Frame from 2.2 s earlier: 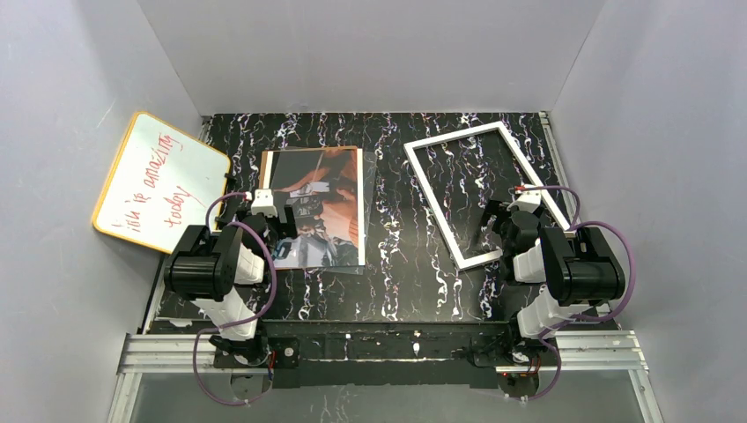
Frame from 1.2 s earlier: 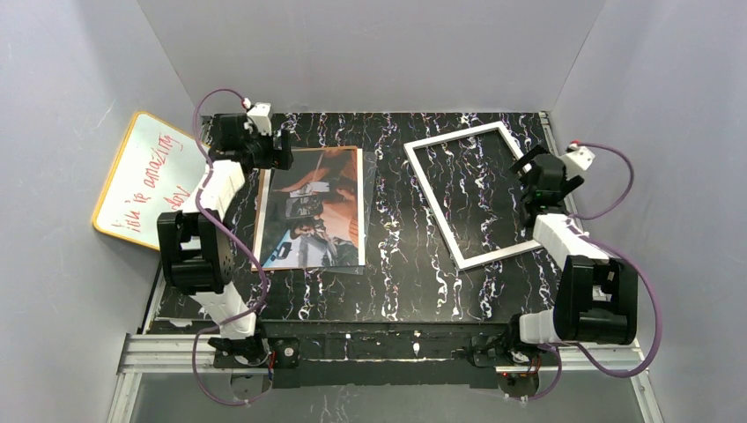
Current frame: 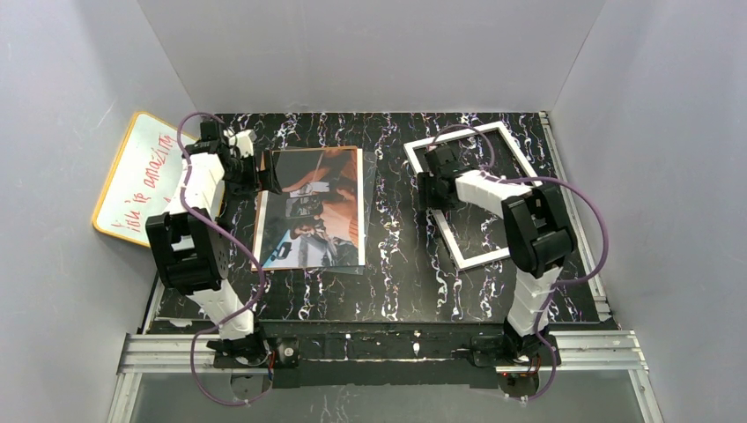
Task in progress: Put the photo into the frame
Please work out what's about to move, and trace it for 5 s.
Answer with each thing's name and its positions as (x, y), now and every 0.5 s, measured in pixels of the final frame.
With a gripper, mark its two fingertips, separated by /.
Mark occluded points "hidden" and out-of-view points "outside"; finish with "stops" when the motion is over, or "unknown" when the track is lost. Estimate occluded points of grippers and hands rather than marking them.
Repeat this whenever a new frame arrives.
white and wooden picture frame: (484, 193) (473, 204) (433, 185) (380, 171) (370, 174) (377, 171) (382, 171) (395, 176) (415, 185) (420, 200) (421, 207)
robot's left gripper: (255, 200)/(282, 192) (278, 202)/(306, 199) (293, 199)/(320, 198) (296, 179)/(324, 178) (302, 158)/(331, 159) (334, 132)/(363, 136) (349, 134)/(378, 141) (358, 138)/(387, 147) (336, 171)/(364, 182) (325, 192)/(351, 206) (329, 198)/(353, 216)
robot's right gripper: (422, 208)/(443, 208) (420, 208)/(428, 208) (378, 174)/(386, 176) (348, 136)/(354, 141) (348, 137)/(351, 143) (353, 125)/(368, 142) (370, 134)/(388, 142) (383, 140)/(397, 144) (445, 159)/(459, 163) (463, 186)/(474, 188) (474, 198)/(485, 198)

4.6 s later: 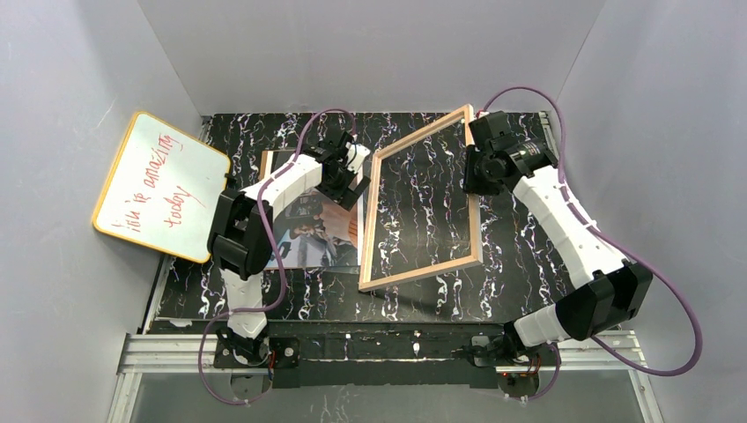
white and wooden picture frame: (420, 203) (421, 208) (422, 213) (422, 217) (423, 219) (425, 220) (429, 219) (433, 219) stops
robot's left gripper: (325, 193)/(350, 208) (331, 199)/(354, 217) (334, 199)/(355, 219) (333, 198)/(354, 219) (333, 198)/(354, 219) (337, 199)/(358, 221) (343, 203)/(363, 226) (352, 195)/(372, 218) (265, 157)/(294, 171) (232, 187)/(258, 199) (238, 198)/(257, 207)
robot's right gripper: (465, 190)/(477, 192) (476, 201)/(486, 201) (479, 218)/(489, 218) (479, 227)/(488, 226) (476, 230)/(491, 230) (469, 222)/(494, 223) (452, 221)/(472, 230) (464, 229)/(480, 240) (378, 186)/(397, 193) (351, 199)/(371, 205) (355, 186)/(374, 192)

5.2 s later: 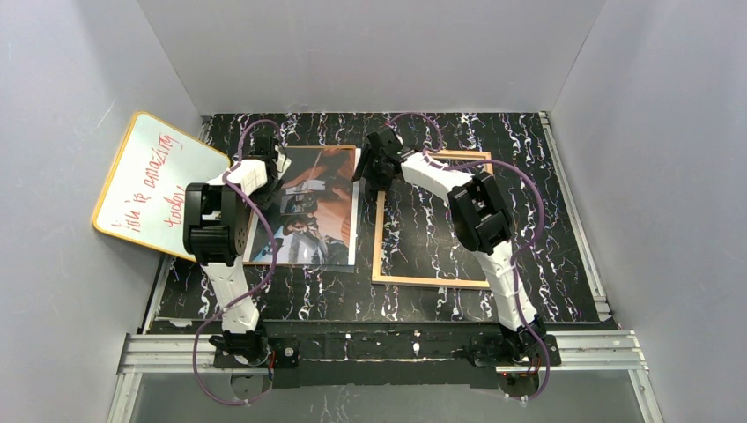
robot's right gripper: (354, 178)/(372, 186) (351, 175)/(364, 185) (348, 181)/(358, 191) (338, 172)/(349, 181) (337, 184)/(351, 187) (343, 191)/(358, 192) (341, 190)/(356, 189) (343, 195)/(359, 193) (342, 201)/(356, 198) (340, 179)/(351, 182) (333, 184)/(340, 189)

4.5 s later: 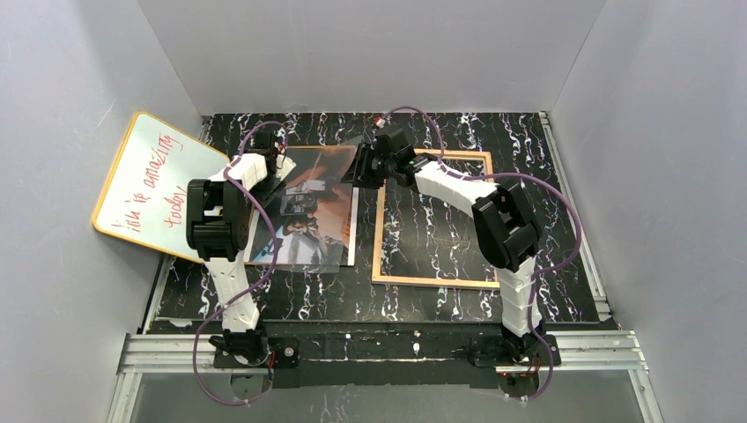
white and wooden picture frame: (437, 219) (437, 219) (437, 219) (437, 219) (437, 219) (433, 218) (430, 217) (421, 217) (402, 223) (370, 232) (370, 236)
clear plastic sheet: (306, 203) (307, 200) (308, 198) (424, 183) (468, 168) (466, 167) (463, 167) (461, 165) (460, 158) (427, 160) (407, 156)
robot's left gripper: (247, 202)/(259, 210) (247, 201)/(259, 210) (250, 198)/(267, 210) (299, 185)/(321, 203) (349, 196)/(369, 210) (372, 210)/(386, 217) (374, 207)/(380, 210) (366, 198)/(371, 200) (338, 202)/(343, 203) (312, 217)/(316, 217) (303, 224)/(318, 222)
robot's right gripper: (341, 180)/(352, 183) (333, 185)/(339, 188) (337, 184)/(337, 184) (438, 154)/(438, 154) (501, 138)/(501, 138) (502, 144)/(502, 144) (497, 148)/(497, 148) (492, 147)/(492, 147) (482, 142)/(482, 142) (447, 144)/(447, 144) (425, 136)/(425, 136)

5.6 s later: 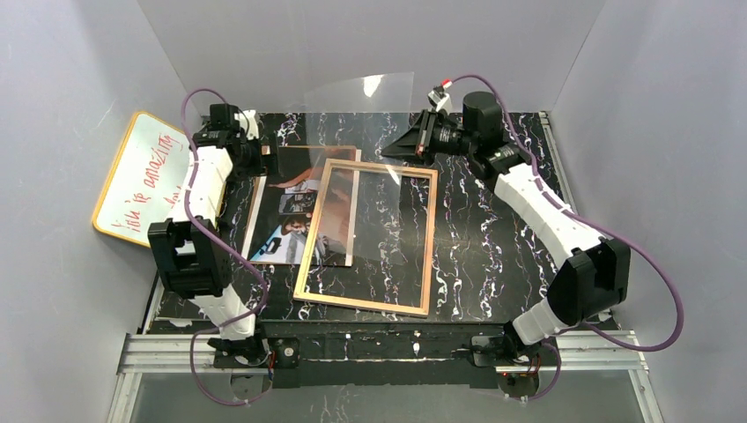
white and wooden picture frame: (370, 236) (369, 236) (366, 236) (366, 236) (366, 236) (366, 236) (365, 236) (365, 236) (359, 236) (349, 235) (349, 235)
clear plastic sheet: (356, 165) (355, 226) (357, 220) (356, 209) (354, 201) (358, 200) (360, 200) (353, 207) (345, 212) (333, 203) (325, 209)
robot's left gripper: (251, 180)/(281, 174) (247, 200)/(277, 195) (273, 223)/(287, 224) (279, 215)/(283, 215) (272, 213)/(273, 213) (283, 231)/(284, 231) (280, 222)/(280, 222) (257, 215)/(257, 215) (258, 217)/(258, 217) (262, 219)/(262, 219) (252, 215)/(252, 215)
robot's right gripper: (383, 151)/(383, 151) (386, 200)/(386, 200) (401, 210)/(401, 210) (390, 194)/(390, 194) (385, 191)/(385, 191) (402, 203)/(402, 203) (382, 158)/(382, 158) (372, 172)/(372, 172) (377, 198)/(377, 198) (354, 175)/(354, 175) (352, 188)/(352, 188)

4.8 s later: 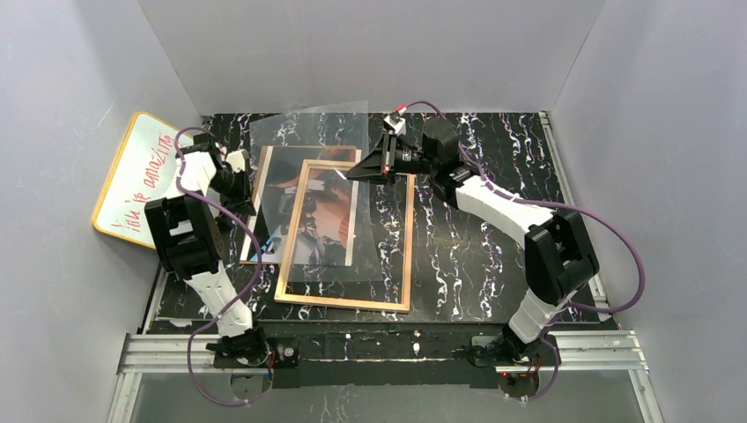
clear plastic sheet: (315, 193) (337, 228) (344, 233) stops
robot's left gripper: (256, 215)/(256, 215) (253, 219)/(253, 219) (274, 226)/(274, 226) (281, 229)/(281, 229) (282, 231)/(282, 231) (283, 233)/(283, 233) (283, 233)/(283, 233) (283, 233)/(283, 233) stops
robot's right gripper: (347, 174)/(347, 174) (367, 203)/(367, 203) (378, 210)/(378, 210) (381, 212)/(381, 212) (384, 212)/(384, 212) (385, 214)/(385, 214) (387, 217)/(387, 217) (387, 216)/(387, 216) stops

